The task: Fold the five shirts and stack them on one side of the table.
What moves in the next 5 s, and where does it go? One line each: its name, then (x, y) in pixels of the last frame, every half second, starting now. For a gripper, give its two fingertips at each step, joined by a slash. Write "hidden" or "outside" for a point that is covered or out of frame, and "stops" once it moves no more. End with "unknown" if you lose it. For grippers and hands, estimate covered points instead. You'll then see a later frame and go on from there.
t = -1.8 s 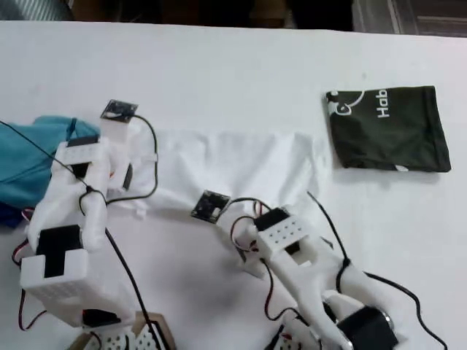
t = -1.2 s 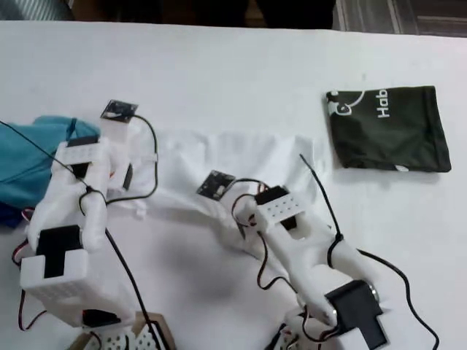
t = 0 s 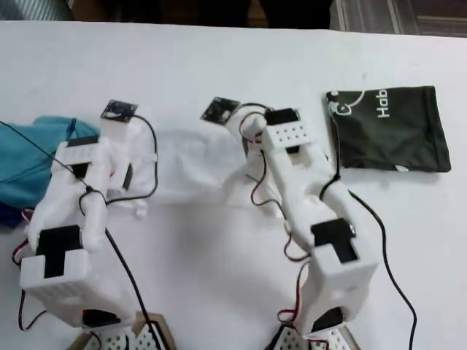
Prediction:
left gripper: (125, 182)/(118, 184) (125, 182)/(118, 184) (125, 182)/(118, 184) (125, 182)/(118, 184) (125, 182)/(118, 184) (125, 182)/(118, 184) (125, 182)/(118, 184) (125, 182)/(118, 184) (125, 182)/(118, 184) (124, 179)/(114, 181) (122, 173)/(106, 175)
right gripper: (248, 159)/(254, 155) (256, 137)/(262, 133) (259, 139)/(265, 135) (272, 146)/(279, 143) (277, 136)/(292, 129) (266, 127)/(282, 120) (217, 143)/(233, 134) (243, 147)/(259, 139) (269, 150)/(284, 143) (288, 158)/(303, 151) (302, 168)/(316, 161)

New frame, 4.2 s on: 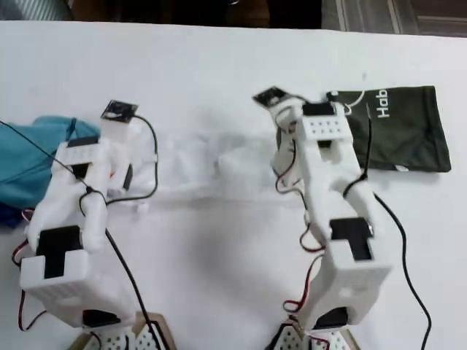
white shirt: (215, 168) (215, 168) (215, 168) (215, 168) (215, 168) (215, 168) (215, 169) (196, 183) (204, 183) (231, 176) (240, 171)
left gripper: (125, 182)/(118, 184) (123, 177)/(110, 179) (121, 171)/(103, 173) (120, 168)/(95, 171) (121, 175)/(91, 175) (123, 176)/(91, 172) (121, 179)/(106, 176) (93, 197)/(86, 194) (133, 190)/(126, 188) (210, 162)/(204, 159) (257, 157)/(251, 153)
right gripper: (279, 152)/(295, 145) (293, 162)/(308, 155) (307, 173)/(322, 165) (319, 181)/(333, 174) (320, 183)/(335, 175) (320, 184)/(335, 176) (327, 207)/(340, 201) (317, 246)/(330, 241) (324, 254)/(337, 252) stops

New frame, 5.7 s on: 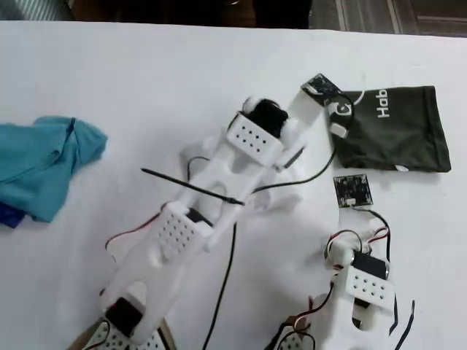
left gripper: (282, 166)/(276, 162) (281, 164)/(254, 147) (211, 125)/(186, 118) (140, 133)/(115, 132) (123, 174)/(103, 174) (107, 214)/(92, 216) (101, 230)/(89, 233) (102, 230)/(90, 233) (102, 230)/(90, 233) (133, 188)/(120, 188) (193, 160)/(177, 156)
right gripper: (325, 254)/(339, 254) (326, 253)/(339, 252) (320, 235)/(335, 233) (296, 186)/(316, 181) (289, 185)/(307, 179) (281, 183)/(298, 177) (278, 167)/(295, 161) (280, 148)/(296, 143) (282, 135)/(298, 130) (289, 150)/(305, 145) (294, 201)/(310, 195)

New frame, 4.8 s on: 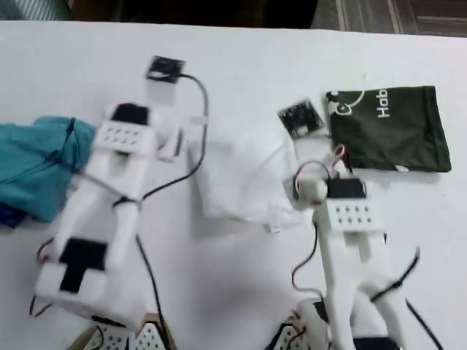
left gripper: (172, 162)/(158, 157) (207, 157)/(191, 153) (213, 155)/(197, 152) (215, 157)/(198, 153) (215, 157)/(198, 154) (214, 149)/(197, 145) (210, 156)/(193, 153) (211, 156)/(194, 153) (207, 145)/(190, 141) (196, 141)/(179, 139) (199, 151)/(181, 147)
right gripper: (293, 194)/(309, 188) (294, 208)/(310, 202) (295, 215)/(311, 209) (299, 220)/(315, 215) (309, 219)/(325, 215) (312, 209)/(328, 205) (286, 206)/(302, 201) (298, 205)/(314, 201) (288, 206)/(304, 201) (275, 224)/(291, 217) (284, 194)/(300, 188)

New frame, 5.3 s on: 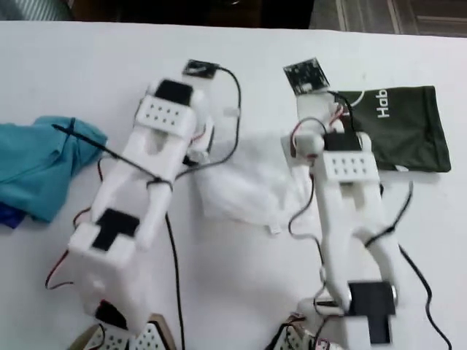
left gripper: (204, 165)/(185, 160) (219, 187)/(199, 184) (231, 201)/(211, 200) (233, 211)/(213, 211) (228, 222)/(208, 223) (236, 202)/(216, 201) (224, 209)/(204, 209) (220, 203)/(200, 203) (210, 187)/(189, 188) (146, 166)/(125, 172) (131, 166)/(112, 174)
right gripper: (292, 156)/(308, 151) (286, 141)/(302, 137) (282, 133)/(298, 129) (281, 136)/(297, 132) (283, 139)/(299, 134) (290, 115)/(306, 112) (293, 131)/(309, 128) (299, 127)/(315, 124) (302, 116)/(319, 113) (290, 125)/(306, 122) (300, 111)/(317, 107)

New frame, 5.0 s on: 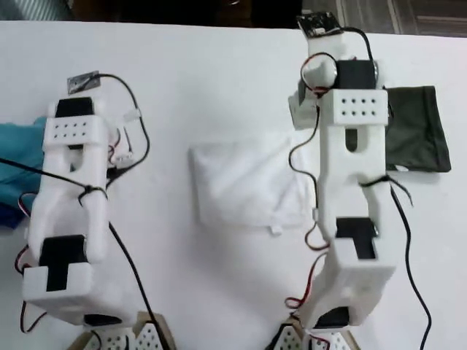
white shirt: (253, 182) (253, 182) (253, 182) (253, 182) (251, 182) (249, 178) (284, 150) (344, 123) (375, 115) (382, 116) (387, 119)
right gripper: (300, 111)/(317, 107) (295, 139)/(313, 135) (290, 160)/(311, 156) (284, 166)/(309, 162) (278, 166)/(299, 162) (276, 157)/(285, 155) (307, 124)/(314, 122) (365, 108)/(372, 107) (402, 105)/(408, 105) (413, 111)/(420, 110) (417, 117)/(426, 117)

